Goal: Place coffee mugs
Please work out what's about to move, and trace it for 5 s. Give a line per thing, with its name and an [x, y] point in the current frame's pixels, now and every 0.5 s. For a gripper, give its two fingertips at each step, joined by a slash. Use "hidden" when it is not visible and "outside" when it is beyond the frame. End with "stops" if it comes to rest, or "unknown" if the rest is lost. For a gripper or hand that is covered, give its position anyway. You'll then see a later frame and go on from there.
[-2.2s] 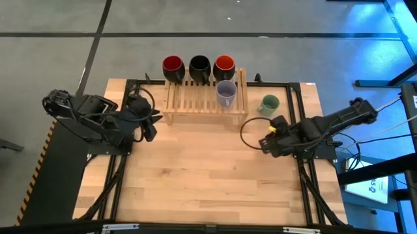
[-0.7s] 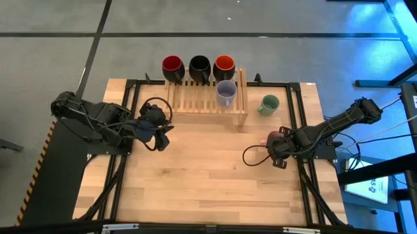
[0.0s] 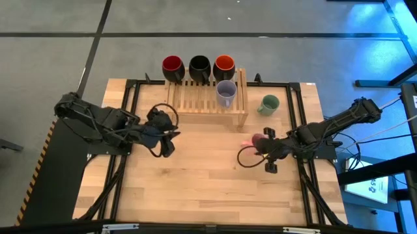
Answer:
pink mug: [257, 145] [230, 144] [220, 146] [218, 147] [217, 145] [202, 111] [198, 97] [199, 94] [197, 96] [201, 97] [202, 99]
robot's left gripper: [178, 128]/[180, 132] [197, 133]/[200, 140] [209, 141]/[211, 149] [212, 144]/[212, 147] [209, 144]/[209, 146] [192, 115]/[193, 116] [192, 99]/[194, 99] [196, 98]/[198, 99] [193, 102]/[195, 102] [200, 104]/[202, 105] [202, 105]/[205, 106]
robot's right gripper: [255, 153]/[255, 153] [231, 155]/[231, 155] [220, 155]/[220, 155] [219, 156]/[219, 156] [221, 154]/[221, 151] [246, 136]/[248, 130] [242, 124]/[245, 119] [242, 127]/[245, 121] [242, 130]/[245, 125] stops

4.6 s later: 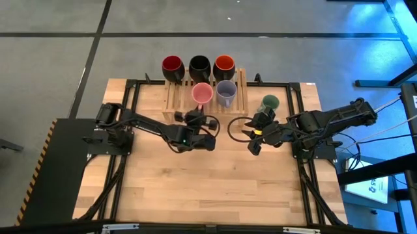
robot's left gripper: [200, 104]/[202, 105] [202, 105]/[205, 106] [201, 99]/[204, 101] [201, 100]/[205, 102] [199, 101]/[203, 103] [199, 101]/[203, 103] [193, 95]/[197, 98] [173, 98]/[176, 101] [163, 113]/[165, 116] [163, 119]/[166, 123] [163, 117]/[166, 120]
robot's right gripper: [242, 131]/[245, 125] [242, 131]/[245, 125] [241, 131]/[244, 125] [242, 131]/[244, 125] [241, 130]/[244, 125] [240, 132]/[244, 126] [239, 131]/[245, 121] [235, 131]/[242, 122] [222, 131]/[229, 122] [199, 135]/[205, 126] [196, 125]/[202, 116]

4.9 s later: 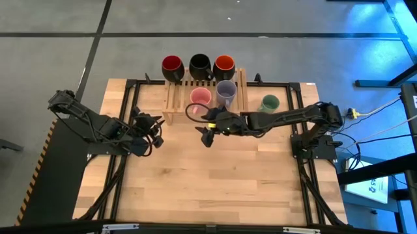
pink mug: [201, 101] [201, 101] [202, 99] [202, 92] stops
robot's right gripper: [196, 127]/[202, 118] [195, 123]/[200, 113] [198, 122]/[203, 112] [201, 109]/[208, 100] [197, 114]/[203, 104] [207, 145]/[209, 134] [249, 126]/[257, 119] [265, 108]/[275, 105] [272, 99]/[282, 99] [272, 107]/[281, 106] [275, 105]/[276, 105]

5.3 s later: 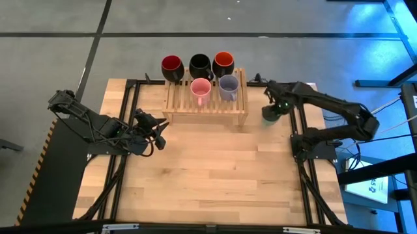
green mug: [270, 116] [247, 138] [223, 160] [217, 158] [210, 155] [210, 155] [210, 155] [210, 155] [211, 155] [208, 150] [190, 124]
robot's left gripper: [167, 120]/[169, 123] [168, 122]/[170, 125] [168, 123]/[170, 126] [168, 123]/[170, 126] [169, 124]/[171, 127] [189, 145]/[191, 150] [205, 170]/[208, 178] [205, 165]/[211, 171] [205, 163]/[211, 168] [208, 164]/[209, 165] [196, 153]/[197, 154]
robot's right gripper: [277, 113]/[277, 113] [258, 140]/[258, 140] [230, 153]/[230, 153] [218, 150]/[218, 150] [215, 152]/[218, 149] [233, 158]/[237, 149] [263, 170]/[267, 161] [264, 171]/[268, 163] [264, 171]/[268, 163] [263, 172]/[267, 164] [261, 168]/[265, 160]

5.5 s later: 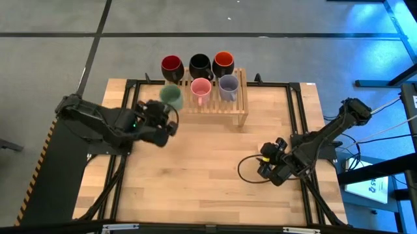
green mug: [172, 98] [174, 96] [175, 94] [177, 92] [179, 93] stops
robot's left gripper: [170, 110]/[171, 111] [172, 101]/[174, 101] [177, 103]/[179, 103] [177, 100]/[178, 101] [177, 101]/[181, 102] [176, 103]/[182, 105] [178, 118]/[181, 123] [175, 150]/[175, 150] [170, 149]/[170, 150] [171, 151]/[170, 152] [169, 146]/[168, 147]
robot's right gripper: [257, 159]/[262, 152] [256, 157]/[261, 150] [257, 159]/[262, 152] [257, 160]/[262, 152] [258, 160]/[262, 153] [258, 161]/[262, 154] [256, 163]/[260, 156] [240, 151]/[240, 149] [250, 138]/[250, 136] [250, 140]/[250, 139] [260, 134]/[259, 133]

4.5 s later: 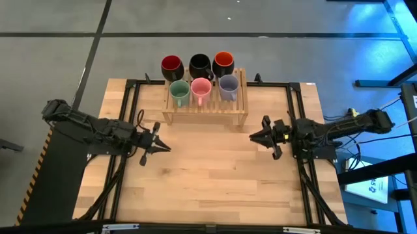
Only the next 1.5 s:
robot's left gripper: [171, 151]/[170, 152] [169, 146]/[168, 147] [166, 144]/[165, 145] [163, 142]/[162, 143]
robot's right gripper: [250, 140]/[250, 139] [260, 134]/[259, 133] [265, 135]/[264, 133] [264, 140]/[263, 138]

